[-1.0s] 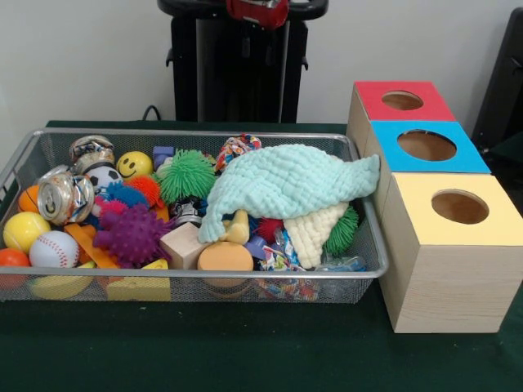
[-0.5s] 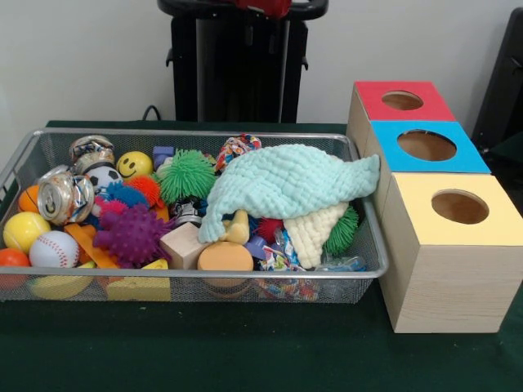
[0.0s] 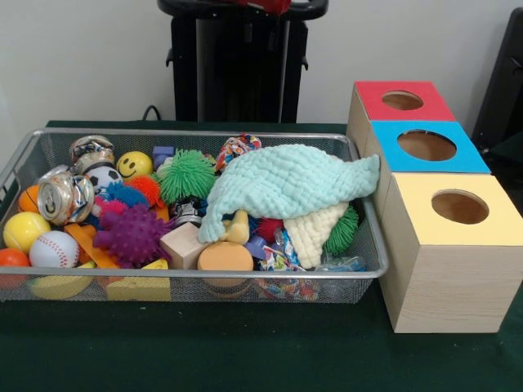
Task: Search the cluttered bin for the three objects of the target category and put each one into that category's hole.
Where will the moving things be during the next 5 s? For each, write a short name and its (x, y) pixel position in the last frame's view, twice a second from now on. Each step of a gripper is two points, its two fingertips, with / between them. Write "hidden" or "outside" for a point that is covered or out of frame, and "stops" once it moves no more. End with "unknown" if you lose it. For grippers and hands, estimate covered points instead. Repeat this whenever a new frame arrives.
gripper: (264, 46)/(246, 41) (266, 48)/(247, 42) (267, 51)/(248, 46) (270, 54)/(251, 49) (273, 61)/(254, 54) (274, 74)/(256, 68) (276, 82)/(257, 76) (275, 88)/(257, 81) (281, 97)/(262, 89) (284, 114)/(265, 105) (288, 122)/(269, 113)

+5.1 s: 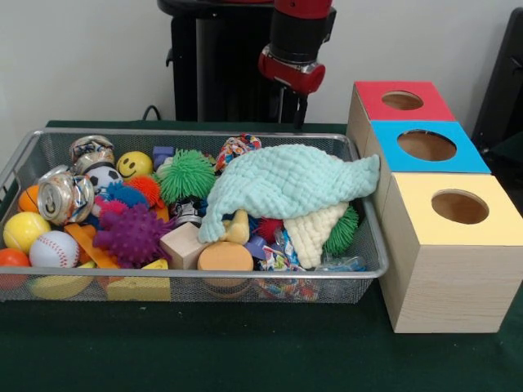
gripper: (288, 124)/(269, 115) (298, 128)/(279, 118) (308, 133)/(289, 123) (313, 136)/(294, 126) (315, 138)/(296, 127) (307, 135)/(289, 123) (298, 128)/(281, 115) (296, 126)/(279, 113) (302, 138)/(284, 125) (307, 153)/(288, 139) (307, 161)/(288, 147)

